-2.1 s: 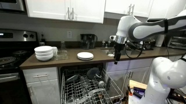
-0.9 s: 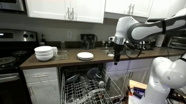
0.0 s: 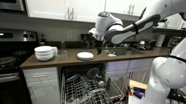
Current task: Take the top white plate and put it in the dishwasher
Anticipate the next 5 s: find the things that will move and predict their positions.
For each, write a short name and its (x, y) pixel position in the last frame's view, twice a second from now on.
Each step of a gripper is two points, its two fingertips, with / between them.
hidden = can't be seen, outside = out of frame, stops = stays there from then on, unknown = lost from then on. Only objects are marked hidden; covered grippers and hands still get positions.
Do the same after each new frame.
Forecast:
gripper: (96, 47)/(98, 54) (90, 48)/(92, 54) (88, 51)/(89, 58) (88, 50)/(89, 57) (88, 50)/(88, 57) (87, 50)/(86, 57) (85, 50)/(85, 57) (85, 50)/(84, 56) (83, 49)/(82, 56) (84, 51)/(83, 58) (84, 53)/(84, 58)

